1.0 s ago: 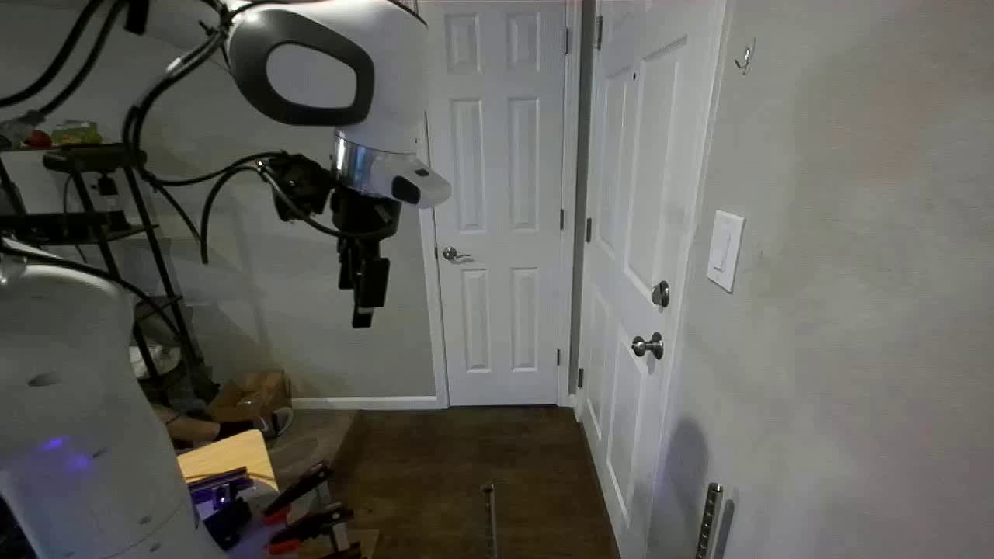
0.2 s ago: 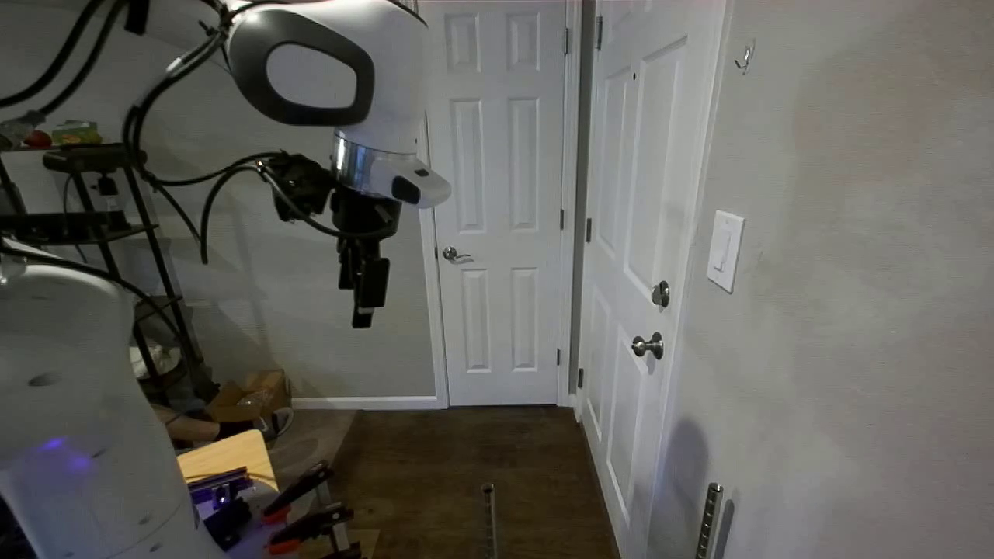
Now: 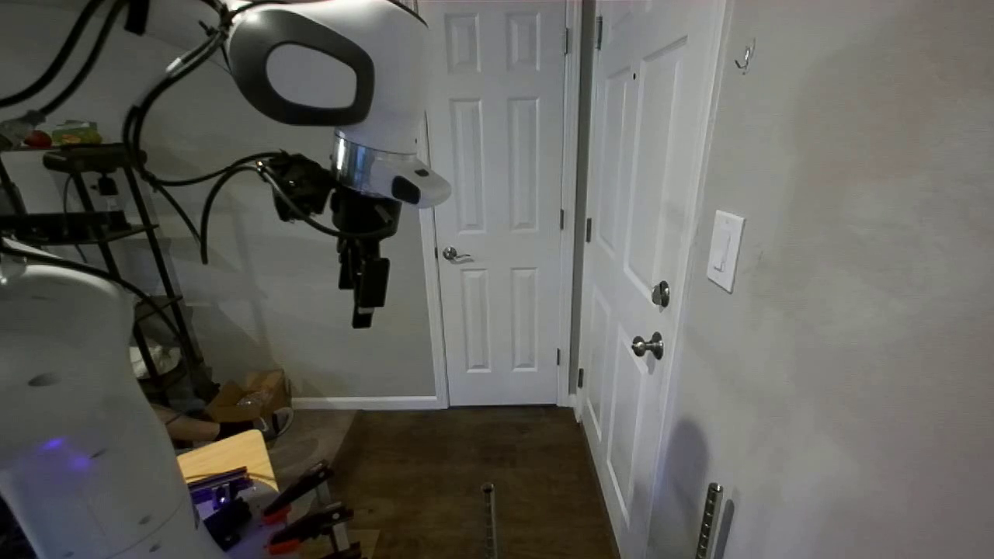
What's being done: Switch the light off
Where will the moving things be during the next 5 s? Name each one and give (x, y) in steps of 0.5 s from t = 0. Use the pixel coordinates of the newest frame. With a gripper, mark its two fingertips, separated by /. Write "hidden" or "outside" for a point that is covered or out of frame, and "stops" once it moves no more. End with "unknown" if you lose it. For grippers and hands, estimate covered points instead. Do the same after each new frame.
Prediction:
gripper: (361, 327)/(348, 292) (357, 323)/(344, 290) (378, 345)/(366, 326) (452, 339)/(451, 337) (503, 322)/(501, 320) (545, 305)/(543, 304) (584, 301)/(583, 301) (626, 272)/(624, 272) (625, 270)/(623, 270) (637, 266)/(635, 266) (660, 270)/(658, 270)

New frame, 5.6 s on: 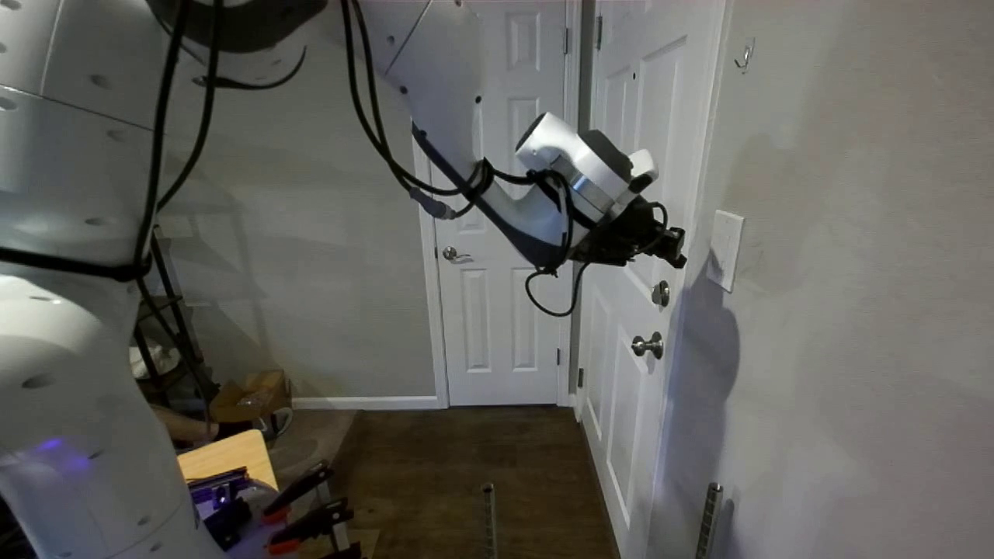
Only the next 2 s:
gripper: (683, 265)/(681, 265) (697, 266)/(695, 266) (704, 268)/(703, 268) (718, 262)/(716, 262) (718, 264)/(717, 264)

